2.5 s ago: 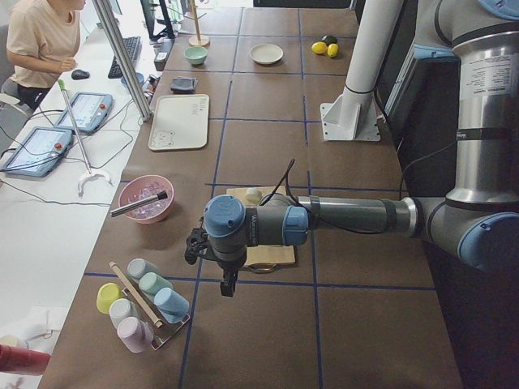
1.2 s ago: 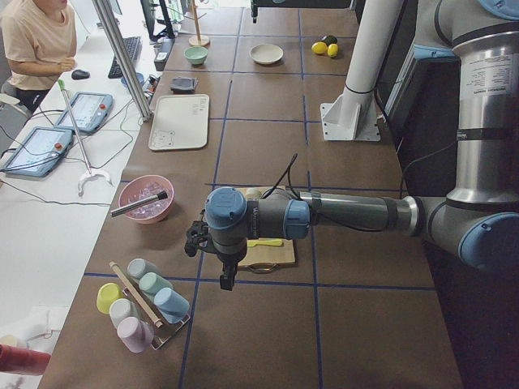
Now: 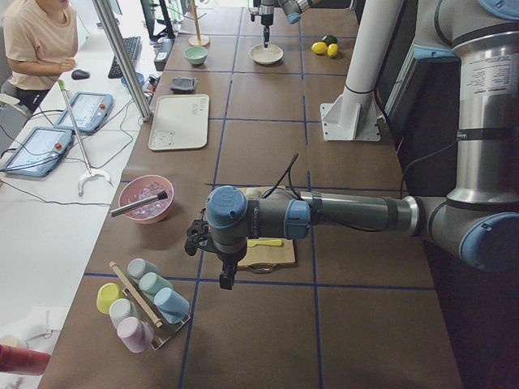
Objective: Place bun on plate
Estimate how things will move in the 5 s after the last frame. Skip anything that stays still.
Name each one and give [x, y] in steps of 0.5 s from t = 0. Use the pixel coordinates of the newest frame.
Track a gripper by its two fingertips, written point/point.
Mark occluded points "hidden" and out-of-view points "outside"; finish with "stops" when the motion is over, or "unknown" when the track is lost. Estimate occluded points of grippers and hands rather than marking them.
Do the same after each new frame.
cream round plate: [266, 53] [267, 56] [263, 65] [257, 75] [253, 86] [255, 108] [255, 114] [255, 116] stops
robot's left gripper: [230, 284]/[238, 254] [230, 284]/[238, 254] [230, 284]/[238, 254] [230, 283]/[237, 253] [230, 282]/[237, 253] [230, 282]/[237, 253] [230, 283]/[237, 253] [230, 283]/[238, 253] [233, 285]/[240, 255] [225, 280]/[234, 251] [212, 270]/[224, 242]
robot's right gripper: [268, 51]/[267, 47] [267, 51]/[267, 51] [263, 49]/[262, 49] [250, 60]/[250, 60] [250, 81]/[250, 81] [255, 99]/[255, 98] [255, 108]/[255, 107] [253, 107]/[253, 102] [240, 81]/[238, 71] [232, 42]/[227, 34] [246, 15]/[240, 9]

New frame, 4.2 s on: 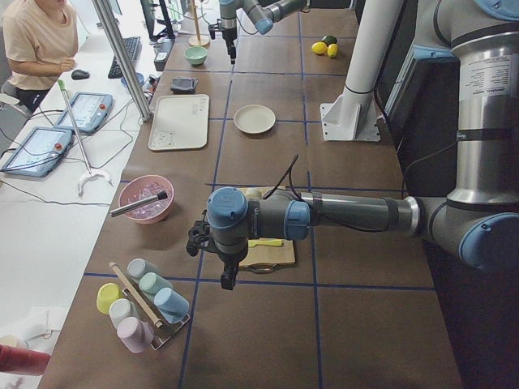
small white bun: [253, 194] hidden hidden hidden hidden [253, 194] [253, 192] [252, 190] [248, 156] [245, 129] [247, 124]
robot's left gripper: [232, 284]/[239, 254] [219, 276]/[229, 247] [211, 266]/[223, 239] [217, 239]/[228, 215] [235, 211]/[242, 191] [250, 201]/[256, 183] [253, 202]/[257, 190] [252, 194]/[253, 190] [241, 157]/[242, 154] [248, 122]/[248, 119] [251, 124]/[252, 118]
robot's right gripper: [235, 68]/[232, 60] [234, 31]/[228, 23] [254, 11]/[249, 5] [268, 7]/[265, 1] stops

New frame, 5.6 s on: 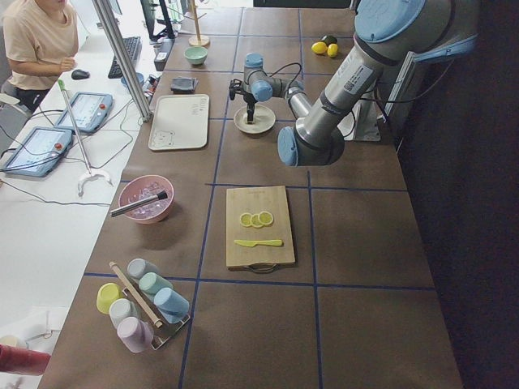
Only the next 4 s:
robot's left gripper: [246, 123]/[247, 110] [233, 134]/[238, 121] [208, 185]/[219, 167] [194, 253]/[207, 226] [215, 297]/[224, 267] [216, 293]/[225, 263] [216, 307]/[224, 276] [225, 315]/[232, 284] [226, 317]/[232, 285]

